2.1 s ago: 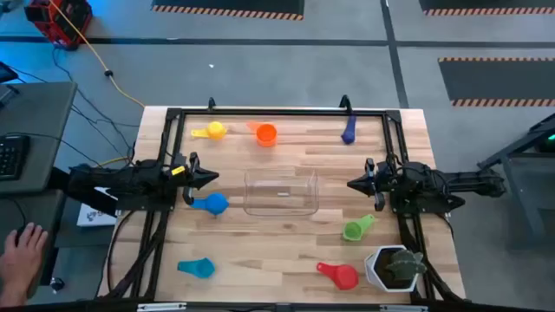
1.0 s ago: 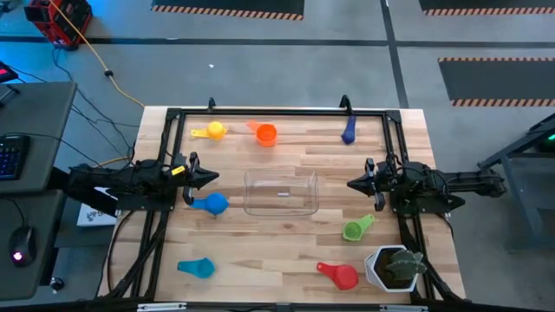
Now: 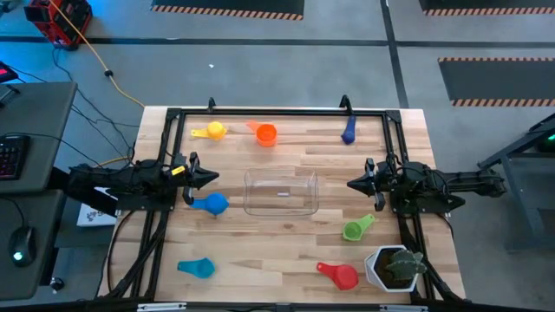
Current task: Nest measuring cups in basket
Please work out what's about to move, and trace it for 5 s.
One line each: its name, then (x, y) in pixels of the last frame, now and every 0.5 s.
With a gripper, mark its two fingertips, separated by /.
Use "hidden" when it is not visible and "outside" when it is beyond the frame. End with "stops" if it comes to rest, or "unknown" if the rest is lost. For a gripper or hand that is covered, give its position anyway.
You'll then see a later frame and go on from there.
robot's left gripper: (219, 175)/(219, 175) (219, 175)/(219, 175) (219, 175)/(219, 175) (219, 175)/(219, 175) (219, 175)/(219, 175) (213, 168)/(213, 168) (210, 138)/(211, 142) (217, 140)/(223, 146) stops
robot's right gripper: (347, 185)/(347, 185) (347, 185)/(347, 185) (347, 185)/(347, 185) (370, 144)/(370, 144) (334, 148)/(337, 141) (309, 145)/(316, 138) (309, 139)/(317, 131) (332, 147)/(340, 139) (335, 155)/(344, 146) (317, 150)/(326, 149) (282, 132)/(294, 133)

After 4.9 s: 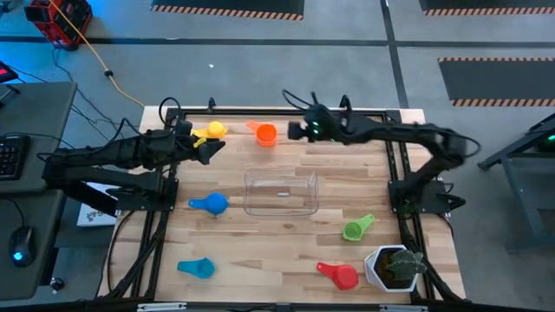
orange measuring cup: (264, 133) (264, 133) (264, 135) (264, 140) (314, 151) (349, 170) (345, 188) (344, 194) stops
robot's right gripper: (287, 131)/(299, 132) (268, 137)/(280, 140) (268, 140)/(277, 142) (277, 138)/(279, 138) (330, 140)/(330, 140) (367, 167)/(368, 166) (351, 175)/(352, 175) (350, 184)/(352, 180) (352, 178)/(356, 170) (335, 233)/(329, 222) (327, 266)/(320, 255)

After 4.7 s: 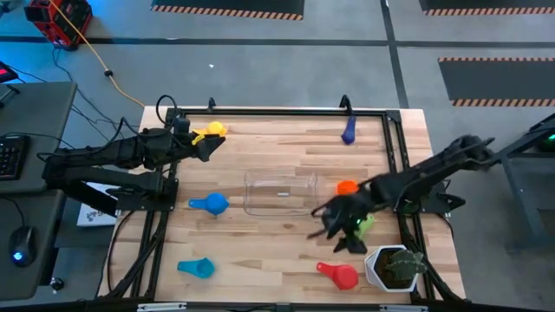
red measuring cup: (341, 276) (341, 276) (341, 276) (343, 278) (345, 280) (343, 278) (333, 272) (326, 246) (322, 208) (339, 176) (343, 181)
robot's right gripper: (334, 253)/(328, 241) (325, 267)/(318, 256) (328, 272)/(319, 262) (326, 275)/(320, 267) (324, 272)/(322, 271) (325, 272)/(325, 272) (315, 254)/(315, 254) (310, 226)/(310, 226) (333, 182)/(333, 182) (347, 160)/(347, 160) (346, 169)/(346, 169)

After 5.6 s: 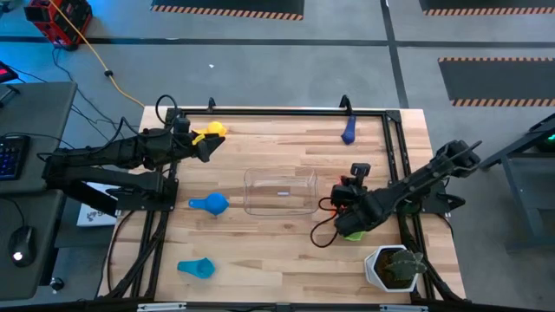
orange measuring cup: (345, 195) (345, 195) (344, 194) (340, 189) (338, 190) (338, 191) (338, 191) (336, 190) (336, 155) (286, 115) (247, 144)
red measuring cup: (349, 186) (348, 190) (347, 189) (342, 188) (341, 189) (341, 190) (340, 190) (339, 191) (337, 154) (288, 115) (249, 143)
robot's left gripper: (219, 134)/(225, 137) (219, 134)/(224, 137) (219, 134)/(224, 137) (219, 134)/(224, 137) (220, 134)/(226, 137) (226, 138)/(233, 141) (225, 136)/(231, 140) (222, 134)/(226, 139) (200, 117)/(199, 122) stops
robot's right gripper: (342, 177)/(342, 177) (341, 182)/(341, 182) (339, 186)/(340, 179) (338, 190)/(341, 180) (352, 183)/(361, 181) (349, 188)/(358, 187) (343, 191)/(351, 186) (344, 187)/(346, 187) (344, 150)/(344, 150) (292, 115)/(292, 115) (244, 141)/(244, 141)

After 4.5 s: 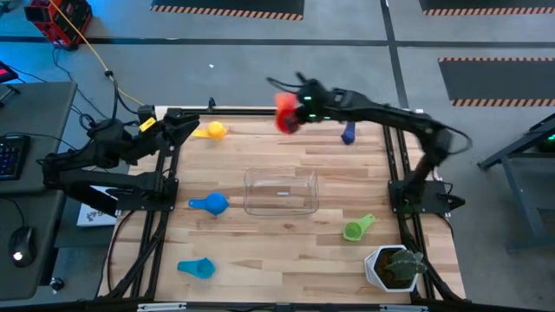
orange measuring cup: (286, 115) (247, 144) (233, 159) (235, 163) stops
red measuring cup: (288, 115) (249, 143) (235, 158) (236, 162) stops
robot's left gripper: (201, 116)/(201, 122) (201, 116)/(201, 122) (201, 116)/(201, 122) (201, 116)/(201, 122) (203, 120)/(204, 125) (212, 136)/(213, 142) (199, 181)/(207, 186) (186, 195)/(197, 199) (188, 193)/(197, 199) (191, 193)/(191, 193) (189, 194)/(189, 194)
robot's right gripper: (292, 115)/(292, 115) (244, 141)/(244, 141) (240, 158)/(241, 158) (239, 158)/(243, 156) (253, 145)/(258, 139) (281, 131)/(284, 125) (308, 147)/(313, 143) (313, 155)/(317, 151) stops

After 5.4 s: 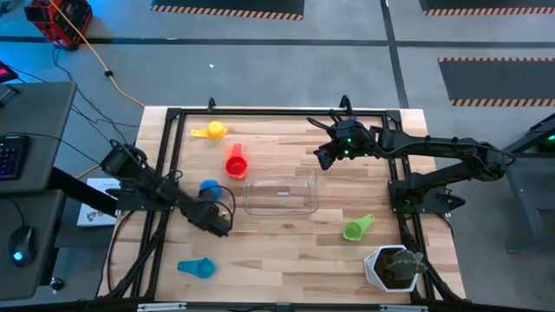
blue measuring cup: (209, 195) (209, 195) (209, 195) (208, 195) (207, 192) (205, 186) (209, 175) (235, 152) (236, 153) (235, 157) (234, 160)
robot's left gripper: (196, 212)/(196, 212) (193, 205)/(193, 205) (201, 223)/(206, 228) (207, 211)/(213, 223) (209, 208)/(211, 213) (201, 204)/(201, 204) (203, 179)/(203, 179) (220, 150)/(220, 150) (219, 147)/(219, 147) (217, 161)/(217, 161) (219, 162)/(219, 162)

